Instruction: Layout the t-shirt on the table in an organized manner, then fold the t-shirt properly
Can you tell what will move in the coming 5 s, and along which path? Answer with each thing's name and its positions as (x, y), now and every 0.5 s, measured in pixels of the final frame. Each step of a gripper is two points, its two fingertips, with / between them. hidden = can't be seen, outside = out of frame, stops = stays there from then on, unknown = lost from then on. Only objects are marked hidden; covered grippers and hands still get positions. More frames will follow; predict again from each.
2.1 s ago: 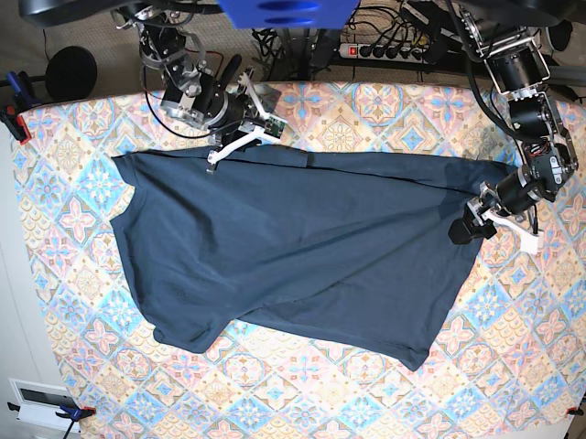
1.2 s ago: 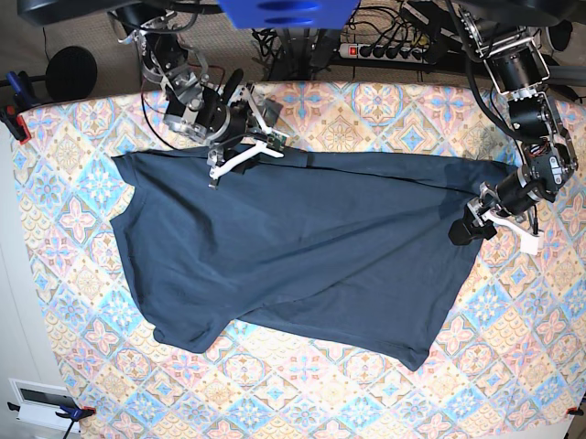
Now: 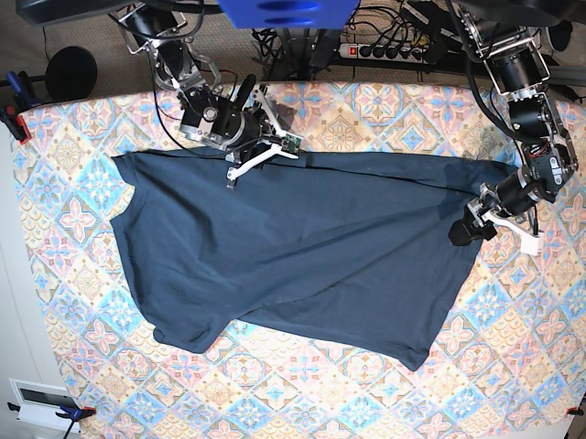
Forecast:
robot's right gripper: (267, 142)/(262, 153) (269, 156)/(268, 157) (255, 152)/(255, 153) (183, 108)/(183, 108) (209, 101)/(205, 107) (239, 130)/(232, 142) (250, 126)/(240, 144) (250, 135)/(240, 155) (248, 147)/(240, 162) (245, 152)/(245, 152) (198, 124)/(198, 125)

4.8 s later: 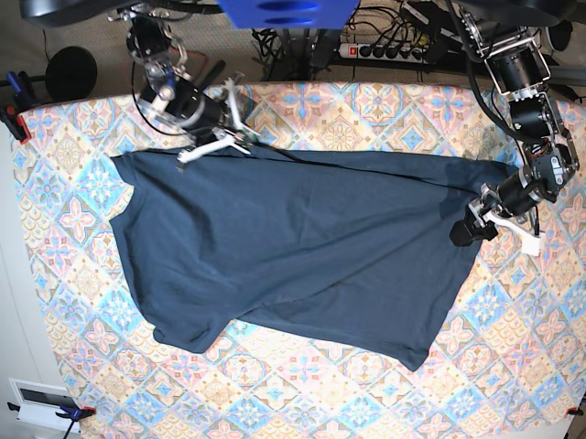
dark blue t-shirt: (293, 241) (293, 241) (293, 241) (293, 241) (293, 241) (293, 242) (271, 227) (247, 210) (242, 204) stops
robot's left gripper: (471, 224)/(452, 236) (470, 224)/(452, 236) (470, 223)/(452, 235) (470, 223)/(452, 235) (470, 224)/(452, 236) (470, 224)/(452, 236) (473, 229)/(455, 241) (467, 235)/(449, 248) (420, 254)/(397, 263) (404, 244)/(384, 254) (398, 249)/(395, 250)
robot's right gripper: (227, 137)/(227, 138) (172, 106)/(172, 106) (235, 118)/(227, 130) (238, 141)/(229, 153) (237, 134)/(229, 146) (234, 159)/(233, 160) (119, 140)/(119, 140) (38, 127)/(38, 127) (44, 121)/(43, 121) stops

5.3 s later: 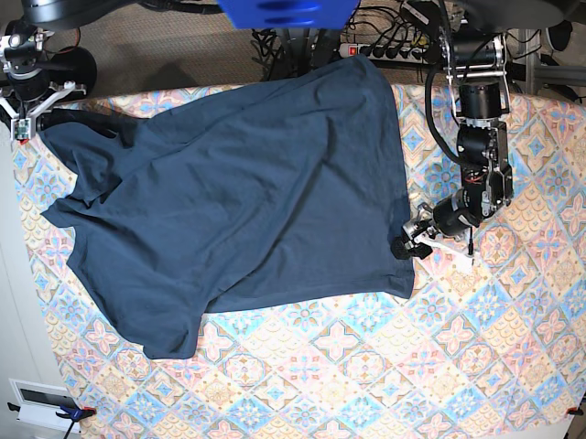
dark blue t-shirt: (242, 204) (249, 208) (253, 222) (242, 231) (231, 222) (246, 236) (261, 251) (263, 274) stops
robot's left gripper: (415, 237)/(395, 249) (388, 236)/(379, 241) (452, 288)/(451, 288) (470, 301)/(461, 312) (443, 244)/(422, 258) (423, 247)/(402, 260) (411, 326)/(410, 327) (434, 388)/(426, 396) (443, 309)/(420, 321) (424, 224)/(404, 231) (408, 220)/(387, 227)
robot's right gripper: (44, 120)/(43, 121) (44, 125)/(43, 125) (43, 139)/(42, 139) (44, 120)/(44, 120) (46, 120)/(45, 120) (55, 123)/(55, 123) (55, 123)/(55, 123) (93, 140)/(92, 140) (93, 159)/(92, 159) stops

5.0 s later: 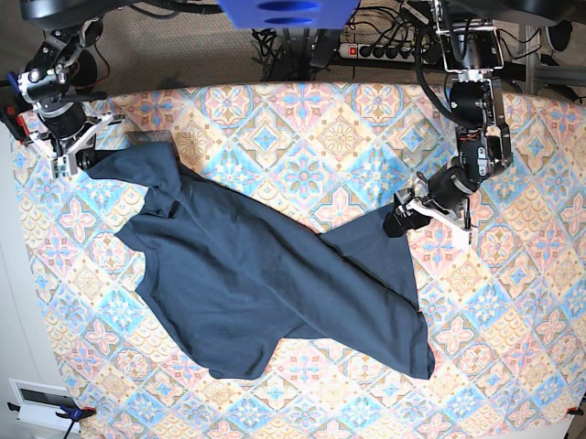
dark blue t-shirt: (263, 273) (263, 273) (263, 273) (263, 273) (263, 273) (263, 273) (264, 273) (262, 264) (265, 257) (271, 252) (271, 252)
robot's left gripper: (408, 220)/(387, 227) (404, 210)/(384, 219) (393, 225)/(374, 236) (392, 225)/(374, 236) (401, 219)/(383, 231) (383, 219)/(366, 230) (395, 256)/(395, 256) (464, 275)/(464, 275) (464, 209)/(463, 210) (462, 182)/(441, 192) (444, 156)/(420, 160)
robot's right gripper: (92, 159)/(92, 159) (92, 158)/(91, 158) (92, 158)/(91, 158) (92, 158)/(91, 158) (91, 158)/(91, 158) (91, 158)/(91, 158) (90, 157)/(89, 158) (48, 169)/(47, 169) (62, 170)/(61, 170) (69, 165)/(69, 165) (67, 164)/(66, 164)

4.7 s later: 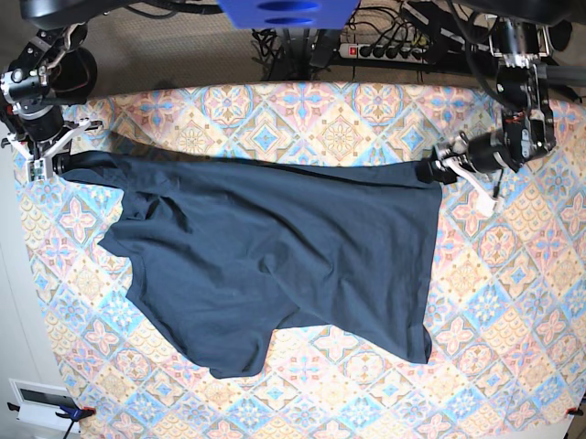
dark blue t-shirt: (271, 252) (271, 252) (271, 252) (274, 241) (277, 230) (283, 222) (285, 221) (284, 221) (279, 222) (273, 222) (273, 222)
robot's left gripper: (443, 167)/(420, 172) (444, 160)/(421, 165) (400, 166)/(392, 168) (463, 195)/(463, 195) (463, 165)/(462, 166) (466, 145)/(465, 146) (492, 156)/(490, 157) (495, 157)/(493, 158) (496, 163)/(495, 164) (505, 165)/(504, 165) (468, 205)/(458, 210)
robot's right gripper: (67, 164)/(66, 164) (66, 164)/(66, 164) (66, 164)/(65, 164) (68, 166)/(67, 166) (85, 116)/(84, 116) (110, 98)/(110, 98) (92, 105)/(92, 105) (112, 99)/(100, 103) (76, 109)/(64, 109) (89, 94)/(77, 96) (85, 127)/(73, 129)

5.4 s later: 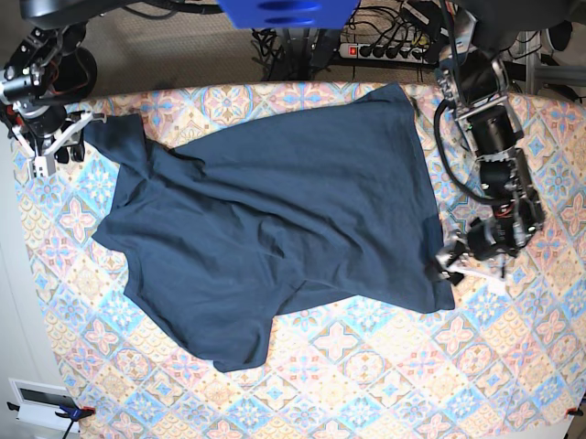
dark blue t-shirt: (273, 222) (286, 224) (298, 225) (311, 227) (311, 227) (311, 227) (311, 227) (311, 227) (311, 227) (313, 222) (317, 216)
robot's left gripper: (448, 253)/(429, 270) (409, 247)/(408, 248) (528, 250)/(527, 250) (519, 221)/(506, 228) (500, 183)/(490, 191) (491, 168)/(480, 175) (480, 163)/(470, 170) (456, 144)/(434, 150) (438, 121)/(414, 126) (429, 129)/(429, 129) (515, 150)/(515, 150)
robot's right gripper: (82, 146)/(70, 148) (80, 159)/(68, 160) (96, 211)/(83, 215) (136, 228)/(125, 234) (172, 285)/(157, 292) (202, 290)/(189, 298) (174, 296)/(160, 306) (179, 274)/(166, 282) (179, 273)/(166, 282) (179, 274)/(166, 283) (176, 283)/(162, 293)

